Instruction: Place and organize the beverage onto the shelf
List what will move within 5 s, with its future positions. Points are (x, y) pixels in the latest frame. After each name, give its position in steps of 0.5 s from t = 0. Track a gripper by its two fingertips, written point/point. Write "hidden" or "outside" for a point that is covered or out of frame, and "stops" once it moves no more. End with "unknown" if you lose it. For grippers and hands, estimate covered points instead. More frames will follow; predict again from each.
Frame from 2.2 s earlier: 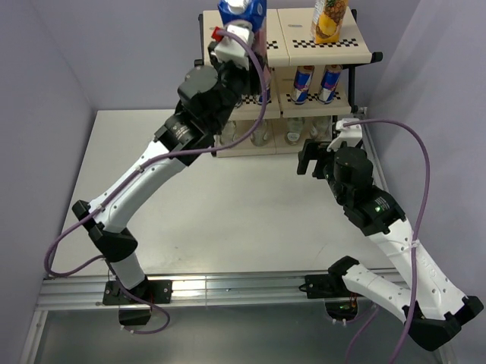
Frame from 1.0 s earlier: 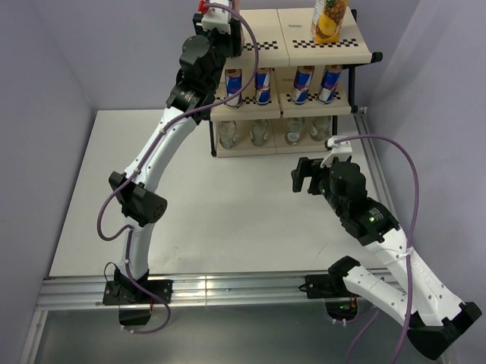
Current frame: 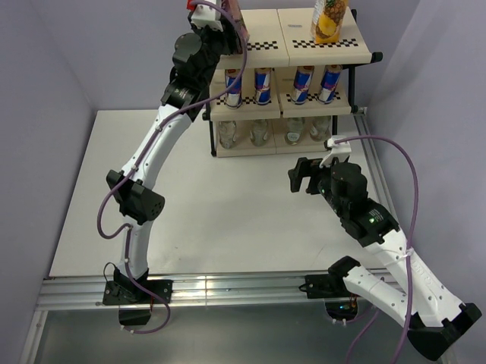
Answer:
grape juice carton with blue top: (230, 12) (244, 20) (246, 75) (255, 159) (255, 176) (256, 179) (261, 184) (266, 193) (268, 193) (270, 186) (268, 181)
robot's left gripper: (221, 18)/(240, 20) (240, 23)/(257, 27) (250, 92)/(255, 107) (261, 181)/(257, 199) (262, 185)/(257, 203) (262, 191)/(257, 210) (264, 191)/(260, 211) (266, 168)/(262, 196) (270, 167)/(265, 198) (272, 174)/(267, 203) (274, 188)/(270, 202)
robot's right gripper: (290, 170)/(318, 167) (289, 166)/(316, 163) (308, 143)/(336, 133) (265, 157)/(274, 131) (257, 157)/(263, 129) (246, 168)/(249, 140) (251, 175)/(253, 152) (257, 187)/(259, 163) (255, 189)/(258, 166) (257, 182)/(260, 157) (254, 178)/(258, 152)

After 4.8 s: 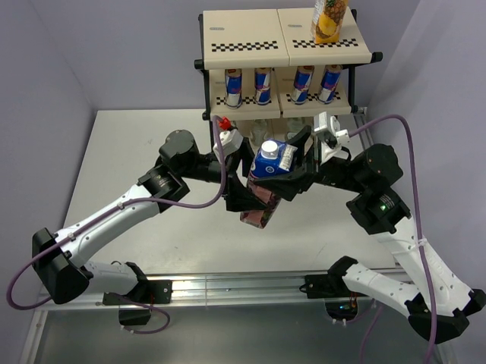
grape juice carton with blue top: (268, 182) (269, 180) (262, 149) (261, 68) (246, 30) (214, 15) (201, 11) (208, 11) (225, 14) (235, 15) (237, 15)
robot's left gripper: (275, 181)/(269, 206) (274, 185)/(271, 202) (259, 155)/(269, 167) (250, 65)/(269, 72) (241, 28)/(262, 31) (202, 5)/(223, 3) (194, 4)/(214, 3) (204, 4)/(225, 6) (231, 8)/(252, 12) (241, 11)/(261, 14) (227, 9)/(247, 10)
robot's right gripper: (254, 178)/(258, 153) (255, 178)/(259, 151) (308, 131)/(336, 108) (308, 136)/(338, 129) (307, 151)/(335, 146) (305, 155)/(332, 149) (304, 157)/(332, 151) (301, 159)/(329, 153) stops

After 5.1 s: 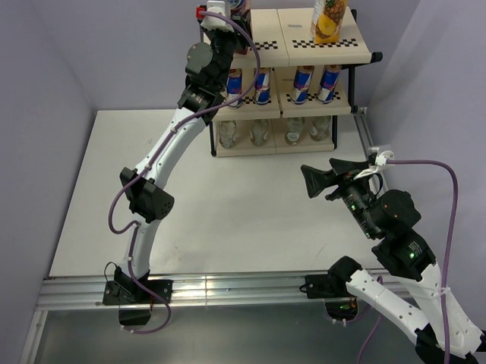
grape juice carton with blue top: (236, 15) (235, 14) (235, 15) (236, 15) (249, 24) (267, 94) (267, 175) (267, 181) (267, 187) (277, 193) (280, 196)
robot's left gripper: (228, 9)/(247, 10) (224, 9)/(248, 10) (225, 8)/(245, 8) (231, 6)/(249, 8) (254, 12)/(268, 17) (286, 105)/(289, 123) (283, 184)/(278, 200) (280, 187)/(276, 204) (278, 189)/(274, 211) (275, 180)/(267, 215) (275, 180)/(265, 215)
robot's right gripper: (302, 163)/(329, 157) (301, 163)/(328, 157) (300, 164)/(327, 159) (296, 163)/(323, 158) (300, 155)/(327, 150) (314, 142)/(339, 121) (266, 163)/(278, 133) (258, 156)/(270, 127) (256, 167)/(259, 146) (273, 182)/(276, 157) (274, 190)/(276, 164)

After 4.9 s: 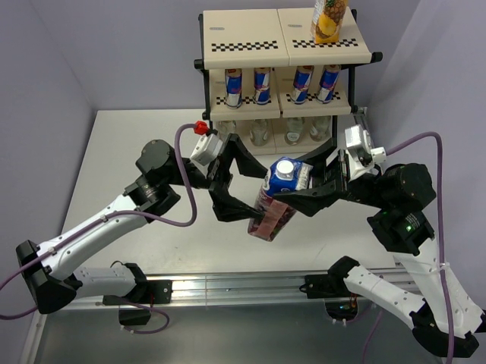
grape juice carton with blue top: (279, 197) (280, 191) (282, 190) (280, 172) (277, 141) (257, 52) (238, 14) (233, 11) stops
robot's left gripper: (274, 178)/(264, 214) (277, 190)/(270, 210) (278, 190)/(273, 206) (277, 191)/(276, 204) (267, 153)/(275, 164) (245, 40)/(263, 46) (229, 8)/(246, 9) (222, 5)/(239, 7) (221, 7)/(237, 7) (223, 8)/(240, 9) (225, 10)/(241, 12)
robot's right gripper: (274, 191)/(276, 164) (276, 186)/(279, 158) (277, 184)/(281, 155) (295, 163)/(312, 120) (325, 125)/(356, 111) (335, 128)/(368, 127) (335, 133)/(367, 132) (329, 135)/(361, 133) (325, 138)/(357, 135) (326, 139)/(357, 136) (326, 144)/(357, 141)

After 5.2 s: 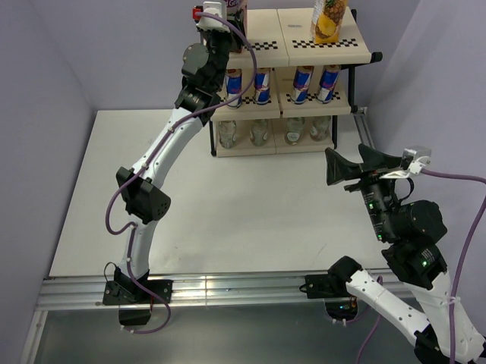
robot's left gripper: (225, 11)/(241, 12) (224, 13)/(244, 14) (224, 18)/(248, 19) (224, 20)/(248, 21) (223, 24)/(250, 24) (222, 28)/(250, 28) (221, 28)/(250, 28) (220, 28)/(250, 28) (220, 30)/(250, 31) stops

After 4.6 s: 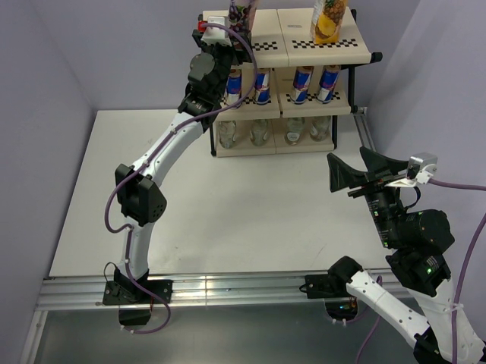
robot's left gripper: (221, 32)/(249, 33) (219, 32)/(250, 33) (218, 32)/(248, 33) (217, 32)/(248, 33) (213, 34)/(244, 35) (210, 35)/(241, 35) (204, 39)/(236, 38) (201, 45)/(232, 44) (185, 55)/(216, 51) (130, 99)/(162, 86) (115, 161)/(147, 151)
robot's right gripper: (329, 150)/(359, 144) (328, 150)/(359, 144) (328, 150)/(358, 144) (327, 151)/(358, 144) (327, 151)/(357, 144) (327, 151)/(357, 144) (327, 151)/(357, 144) (324, 149)/(355, 143) (311, 140)/(343, 139) (309, 146)/(341, 148) (331, 164)/(363, 170)

